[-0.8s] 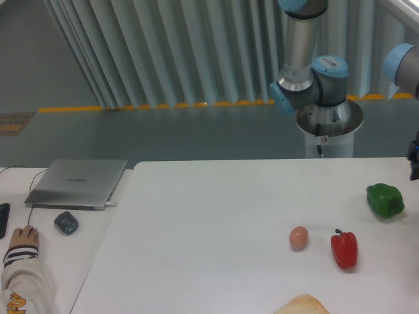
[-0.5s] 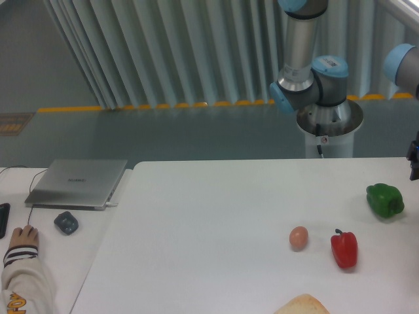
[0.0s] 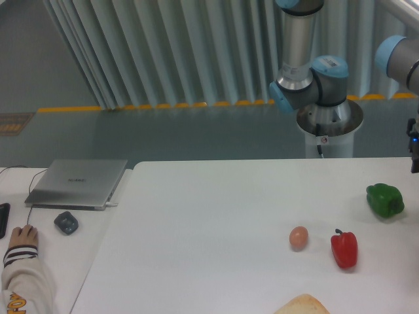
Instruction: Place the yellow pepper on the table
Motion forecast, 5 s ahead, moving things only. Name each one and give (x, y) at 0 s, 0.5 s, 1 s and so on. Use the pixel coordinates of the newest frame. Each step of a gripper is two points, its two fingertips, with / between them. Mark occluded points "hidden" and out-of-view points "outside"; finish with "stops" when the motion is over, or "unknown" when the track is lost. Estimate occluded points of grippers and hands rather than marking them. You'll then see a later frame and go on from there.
gripper: outside/(413, 171) outside outside outside outside outside outside outside outside outside (397, 225)/(384, 213)

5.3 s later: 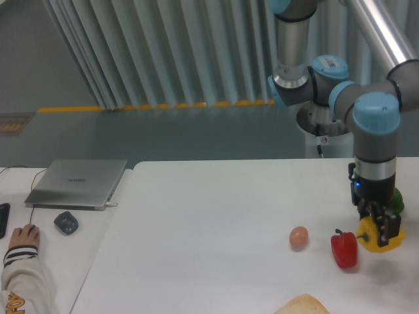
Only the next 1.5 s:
yellow bell pepper: (380, 234) (381, 247) (383, 256) (384, 256)
gripper: (377, 243)/(365, 229) (382, 255)/(368, 238) (389, 258)/(366, 233) (402, 246)/(374, 224)

